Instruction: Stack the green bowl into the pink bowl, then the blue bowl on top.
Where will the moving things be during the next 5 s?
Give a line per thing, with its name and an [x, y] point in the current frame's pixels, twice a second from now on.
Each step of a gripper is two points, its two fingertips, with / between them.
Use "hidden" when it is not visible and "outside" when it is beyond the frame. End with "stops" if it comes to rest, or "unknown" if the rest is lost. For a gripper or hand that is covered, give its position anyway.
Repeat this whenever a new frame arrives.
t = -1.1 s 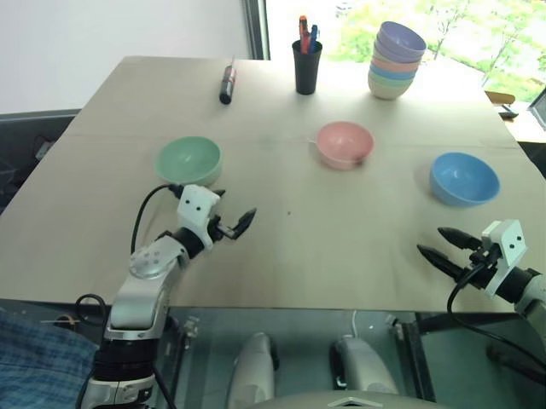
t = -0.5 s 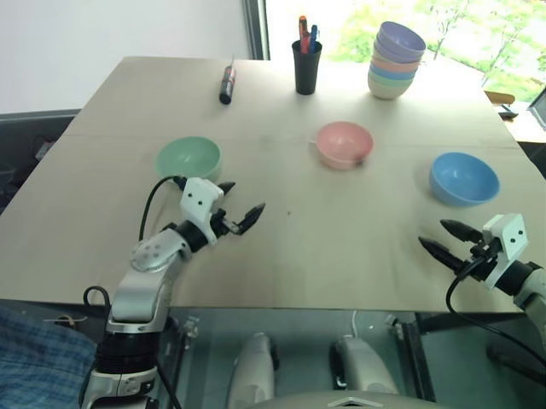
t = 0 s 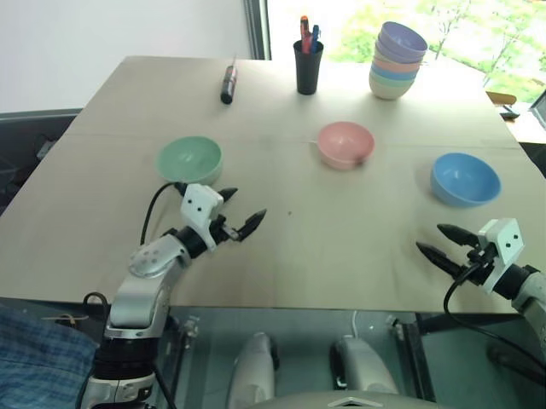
pink bowl: [345, 145] [345, 145] [345, 145] [346, 144] [354, 139] [340, 174] [328, 203] [332, 203] stops
left gripper: [238, 188]/[266, 209] [253, 176]/[281, 196] [249, 183]/[278, 203] [240, 190]/[271, 208] [237, 191]/[270, 209] [248, 189]/[278, 210] [257, 187]/[286, 210] [231, 177]/[263, 195] [206, 167]/[240, 180] [200, 168]/[223, 177] [212, 163]/[224, 170]
right gripper: [437, 225]/[415, 242] [410, 174]/[391, 199] [362, 155]/[353, 182] [352, 154]/[343, 171] [355, 155]/[348, 168] [346, 182]/[345, 203] [339, 197]/[343, 236] [373, 180]/[367, 223] [407, 164]/[392, 210] [413, 164]/[395, 212] [416, 167]/[396, 214]

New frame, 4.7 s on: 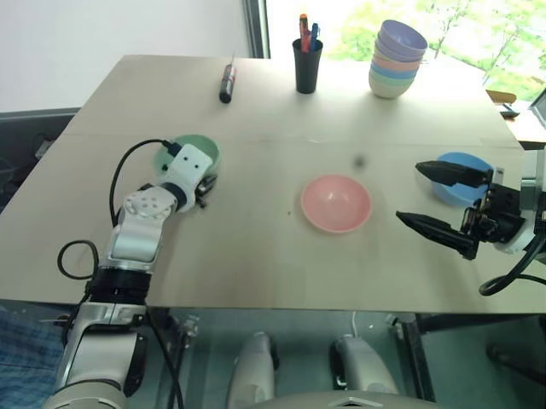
green bowl: [188, 160] [196, 148] [249, 167] [301, 185] [337, 199] stops
blue bowl: [464, 179] [464, 179] [464, 179] [464, 179] [464, 179] [465, 177] [466, 175] [423, 151] [355, 166] [335, 193] [339, 197]
left gripper: [201, 167]/[217, 175] [218, 160]/[229, 166] [267, 160]/[273, 175] [317, 159]/[318, 184] [333, 141]/[338, 170] [315, 142]/[322, 170] [296, 144]/[306, 171] [267, 146]/[278, 169] [229, 160]/[243, 179] [218, 170]/[233, 187] [228, 185]/[242, 202]
right gripper: [415, 166]/[396, 213] [417, 167]/[397, 214] [416, 167]/[395, 214] [414, 166]/[394, 213] [425, 164]/[402, 207] [438, 172]/[421, 202] [451, 179]/[439, 198] [420, 167]/[405, 179] [356, 184]/[347, 201] [345, 187]/[340, 219] [402, 194]/[388, 226]

